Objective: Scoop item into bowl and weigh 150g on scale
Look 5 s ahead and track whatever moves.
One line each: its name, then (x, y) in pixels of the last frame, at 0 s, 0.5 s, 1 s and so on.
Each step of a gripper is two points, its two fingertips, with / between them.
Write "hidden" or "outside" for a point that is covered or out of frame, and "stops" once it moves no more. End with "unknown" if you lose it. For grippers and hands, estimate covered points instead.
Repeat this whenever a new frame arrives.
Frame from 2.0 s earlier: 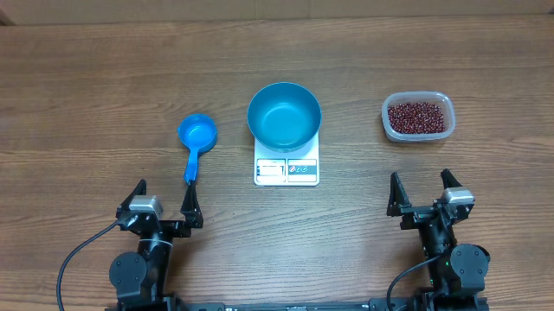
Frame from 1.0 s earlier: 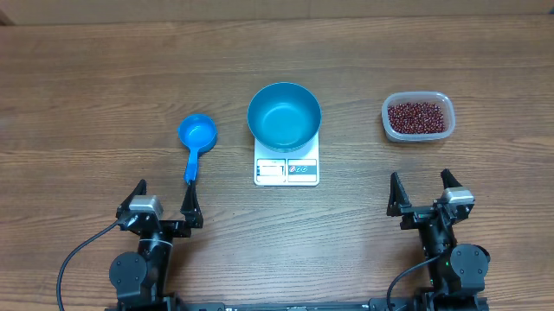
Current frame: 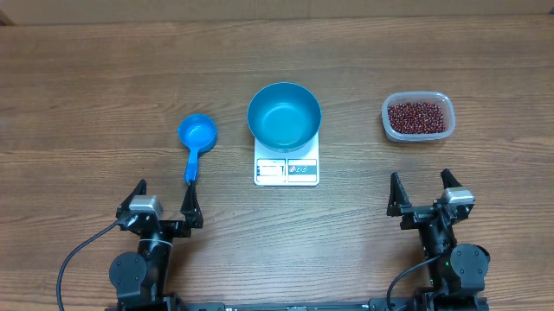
robot's left gripper: (147, 181)/(191, 182) (144, 182)/(189, 181) (143, 182)/(188, 181) (145, 181)/(190, 181) (141, 173)/(189, 177) (137, 134)/(184, 135) (146, 133)/(187, 130) (149, 128)/(188, 125) (149, 121)/(189, 120) (150, 127)/(190, 126) (154, 133)/(193, 130)

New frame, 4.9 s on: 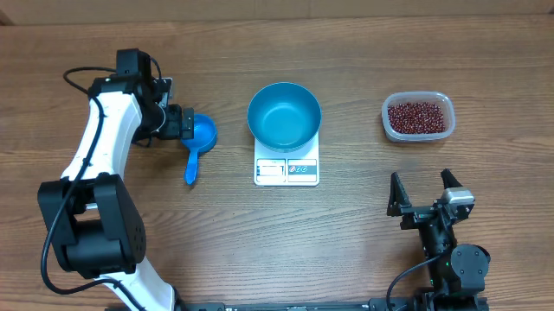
blue plastic scoop: (197, 142) (197, 142) (197, 142) (197, 142) (197, 142) (197, 147) (193, 129) (187, 93) (198, 102) (223, 123) (253, 140)
robot's left gripper: (153, 134)/(192, 131) (159, 125)/(198, 128) (169, 133)/(205, 140) (174, 131)/(200, 136) (181, 132)/(192, 135) (186, 134)/(187, 134) (185, 131)/(186, 131) (162, 67)/(162, 67) (178, 111)/(178, 110) (202, 132)/(202, 131) (229, 152)/(230, 151)

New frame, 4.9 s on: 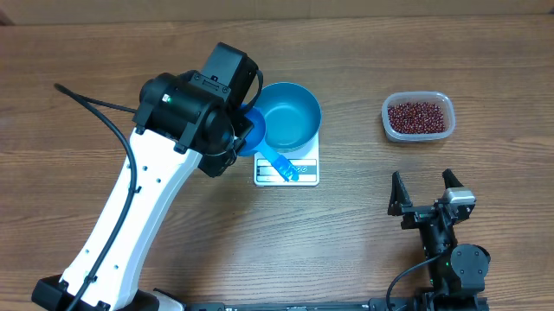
blue plastic scoop: (252, 139) (258, 145) (259, 146) (260, 142) (262, 125) (274, 127) stops
robot's left gripper: (227, 149)/(228, 149) (235, 157)/(236, 157) (236, 158)/(236, 158) (236, 158)/(236, 158) (246, 151)/(246, 150) (258, 153)/(258, 152) stops
robot's right gripper: (397, 174)/(443, 171) (396, 172)/(443, 166) (395, 169)/(433, 160) (353, 136)/(360, 140) (323, 112)/(330, 131) (293, 118)/(307, 131) (292, 120)/(304, 129) (294, 123)/(301, 128) (294, 124)/(298, 127) stops

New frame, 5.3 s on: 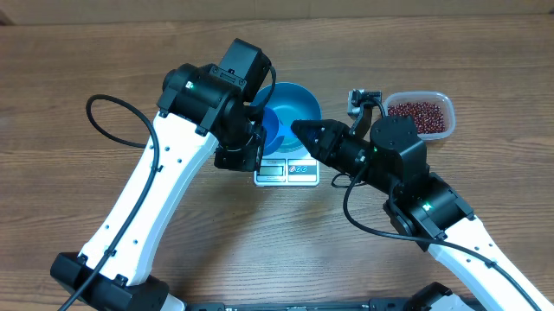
blue plastic scoop: (274, 131) (282, 132) (298, 128) (318, 126) (339, 125) (395, 109) (435, 102) (440, 104) (439, 107) (438, 108) (434, 111)
robot's left gripper: (257, 155)/(257, 154) (255, 177)/(263, 128) (232, 166)/(248, 117) (210, 137)/(254, 113) (200, 123)/(250, 125) (196, 120)/(246, 125) stops
robot's right gripper: (295, 126)/(295, 126) (296, 130)/(296, 130) (320, 123)/(320, 123) (345, 122)/(345, 122) (357, 119)/(357, 119) (422, 97)/(422, 97) (446, 78)/(446, 78) (444, 76)/(444, 76) (433, 86)/(433, 86) (428, 86)/(429, 86) (421, 96)/(421, 96)

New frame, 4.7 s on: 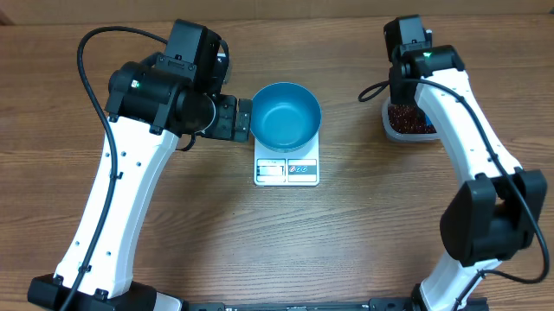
blue plastic scoop: (435, 108) (433, 113) (428, 114) (425, 113) (424, 113) (423, 112) (422, 111) (423, 113) (423, 114) (427, 113) (431, 111)
robot's right gripper: (424, 90)/(424, 90) (421, 97)/(421, 97) (411, 101)/(411, 101) (410, 101)/(410, 101) (411, 102)/(411, 102) (413, 103)/(413, 103) (412, 102)/(412, 102) (425, 108)/(425, 108) (429, 105)/(429, 105) (437, 105)/(437, 105) (441, 105)/(441, 105)

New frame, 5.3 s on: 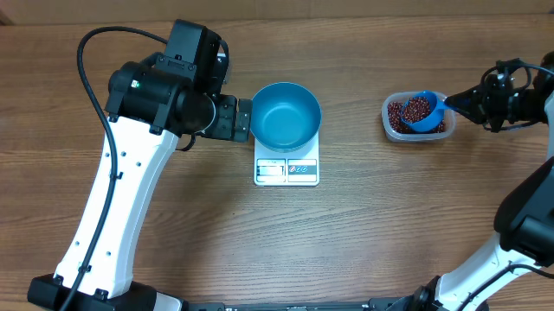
blue plastic scoop: (432, 110) (431, 92) (431, 74) (441, 73) (450, 76) (449, 79) (448, 80) (448, 81) (447, 82) stops
robot's left gripper: (196, 120)/(246, 125) (196, 120)/(246, 125) (196, 120)/(246, 125) (196, 120)/(246, 125) (196, 120)/(246, 125) (227, 114)/(234, 115) (268, 122)/(268, 122) (314, 140)/(314, 140) (326, 160)/(326, 160) (295, 163)/(295, 163) (294, 170)/(294, 170)
robot's right gripper: (447, 103)/(447, 103) (450, 87)/(450, 87) (453, 74)/(453, 74) (470, 75)/(470, 75) (475, 77)/(475, 77) (473, 81)/(473, 81) (473, 82)/(473, 82) (473, 82)/(473, 82) (471, 84)/(471, 84) stops

